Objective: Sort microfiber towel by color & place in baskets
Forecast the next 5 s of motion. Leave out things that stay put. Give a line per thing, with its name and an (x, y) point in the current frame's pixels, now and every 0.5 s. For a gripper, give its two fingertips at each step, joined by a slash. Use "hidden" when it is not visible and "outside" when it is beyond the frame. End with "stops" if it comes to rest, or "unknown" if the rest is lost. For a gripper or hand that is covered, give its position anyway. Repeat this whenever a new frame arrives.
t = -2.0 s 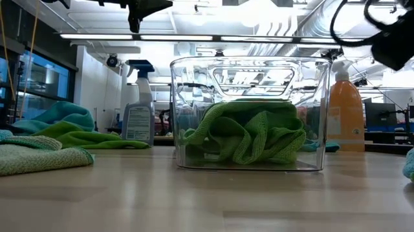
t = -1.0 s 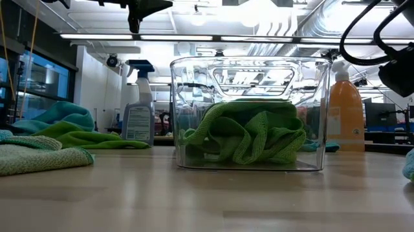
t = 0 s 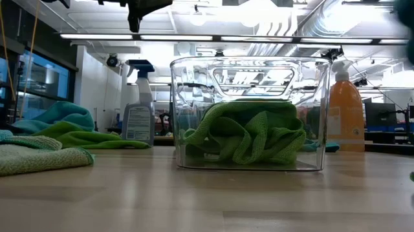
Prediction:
teal microfiber towel: (408, 23) (251, 5) (246, 32) (256, 40) (243, 64) (230, 87) (220, 108) (219, 118) (219, 122) stops
robot's right gripper: outside outside outside outside outside (213, 30)/(213, 30) (225, 78)/(225, 78) (221, 105)/(221, 105) (222, 135)/(224, 135) (217, 108)/(226, 112) (233, 72)/(240, 76)

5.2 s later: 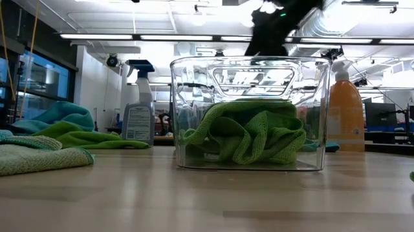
teal microfiber towel: (57, 122) (57, 122) (57, 122) (56, 123) (55, 124) (54, 125) (53, 126) (56, 117) (87, 67) (93, 32) (121, 28)
robot's left gripper: outside outside (143, 27)/(149, 18) (75, 75)/(85, 75) (68, 100)/(75, 103) (71, 111)/(78, 114) (66, 119)/(71, 123) (73, 100)/(73, 100) (87, 21)/(87, 21) outside outside
robot's right gripper: (244, 59)/(251, 66) outside outside/(248, 1) outside/(248, 10) outside/(248, 12) outside/(248, 12) outside/(248, 13) outside/(249, 15) outside/(249, 15) outside/(248, 10) outside/(248, 7)

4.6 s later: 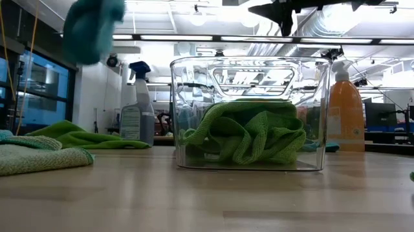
teal microfiber towel: (92, 26) (129, 28) (165, 31) (188, 32) (192, 32) (196, 31) (194, 31) (189, 27) (192, 25) (220, 30) (247, 39)
robot's right gripper: outside/(248, 9) outside/(248, 7) outside outside outside outside outside outside outside outside outside

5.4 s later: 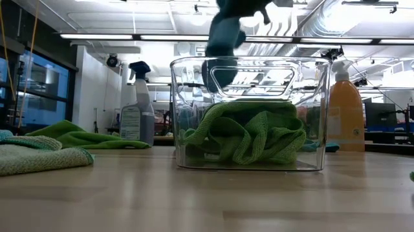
teal microfiber towel: (222, 53) (213, 98) (212, 104) (210, 110) (208, 116) stops
robot's right gripper: (225, 19)/(225, 19) (216, 78)/(216, 78) (217, 128)/(217, 128) (213, 121)/(219, 123) (217, 94)/(230, 96) (214, 58)/(222, 64) (234, 30)/(241, 41) outside outside outside/(253, 1) outside/(254, 6)

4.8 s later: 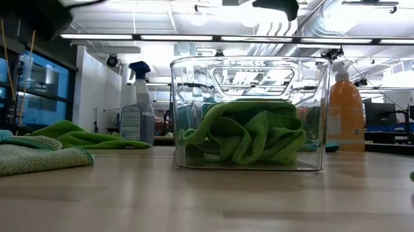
pale green microfiber towel: (38, 156) (38, 156) (38, 156) (50, 97) (72, 93) (55, 117) (57, 126) (58, 132) stops
light blue microfiber towel: (5, 135) (5, 135) (6, 136) hidden (34, 26) (27, 48) (32, 61) (8, 137) stops
robot's right gripper: outside/(253, 4) outside/(254, 7) outside/(254, 8) outside/(254, 9) outside/(250, 9) outside/(225, 14) outside/(227, 11) outside/(223, 1) outside/(227, 12) outside/(232, 22) outside/(232, 22)

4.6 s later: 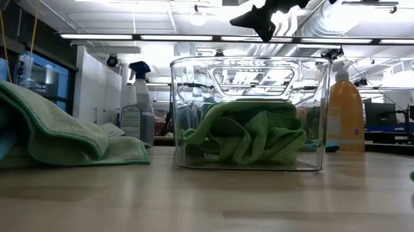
pale green microfiber towel: (58, 132) (58, 132) (58, 132) (58, 132) (58, 132) (58, 132) (27, 135) (27, 79) (36, 60) (47, 50) (58, 40)
robot's right gripper: outside/(232, 22) outside/(232, 22) outside/(232, 22) outside/(232, 22) outside/(231, 25) (236, 0)/(232, 25) (236, 1)/(232, 25) outside outside outside outside

